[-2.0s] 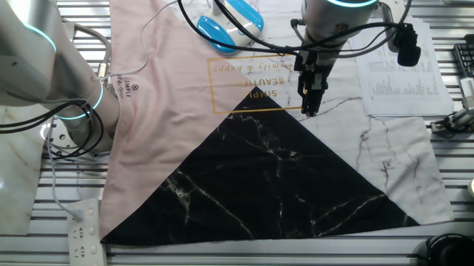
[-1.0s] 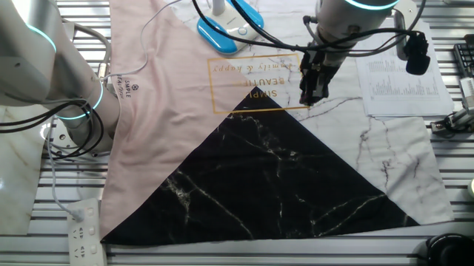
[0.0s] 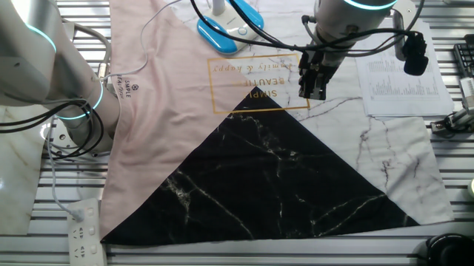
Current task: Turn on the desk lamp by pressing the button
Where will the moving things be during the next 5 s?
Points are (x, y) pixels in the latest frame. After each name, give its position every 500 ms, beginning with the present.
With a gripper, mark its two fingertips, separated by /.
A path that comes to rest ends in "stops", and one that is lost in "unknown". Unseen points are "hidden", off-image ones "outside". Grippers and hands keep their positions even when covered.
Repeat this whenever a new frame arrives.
gripper: (303, 93)/(303, 93) (304, 100)/(304, 100) (311, 108)/(311, 108) (317, 91)/(317, 91) (317, 79)/(317, 79) (315, 73)/(315, 73) (314, 71)/(314, 71) (314, 69)/(314, 69) (312, 66)/(312, 66) stops

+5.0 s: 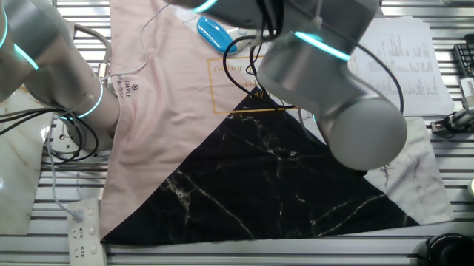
gripper: (310, 66)/(310, 66) (309, 66)/(309, 66) (309, 66)/(309, 66) (309, 66)/(309, 66) (309, 63)/(309, 63) (299, 40)/(299, 40) (278, 30)/(278, 30) (278, 27)/(278, 27) (282, 29)/(282, 29) stops

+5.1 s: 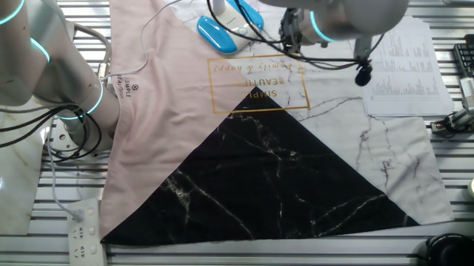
gripper: (280, 32)/(280, 32) (273, 34)/(273, 34) (269, 28)/(269, 28) (261, 26)/(261, 26) (253, 26)/(253, 26) (249, 27)/(249, 27) stops

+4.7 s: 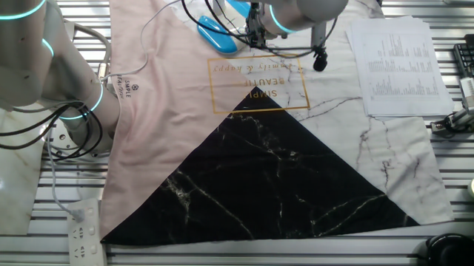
gripper: (247, 30)/(247, 30) (247, 29)/(247, 29) (244, 28)/(244, 28) (242, 29)/(242, 29) (242, 32)/(242, 32) (244, 19)/(244, 19) (247, 15)/(247, 15) (250, 18)/(250, 18) (253, 21)/(253, 21) (254, 25)/(254, 25) (259, 31)/(259, 31)

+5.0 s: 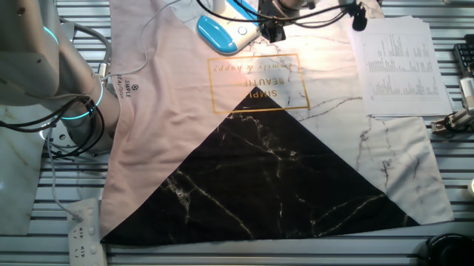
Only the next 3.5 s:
gripper: (259, 31)/(259, 31) (267, 36)/(267, 36) (277, 38)/(277, 38) stops

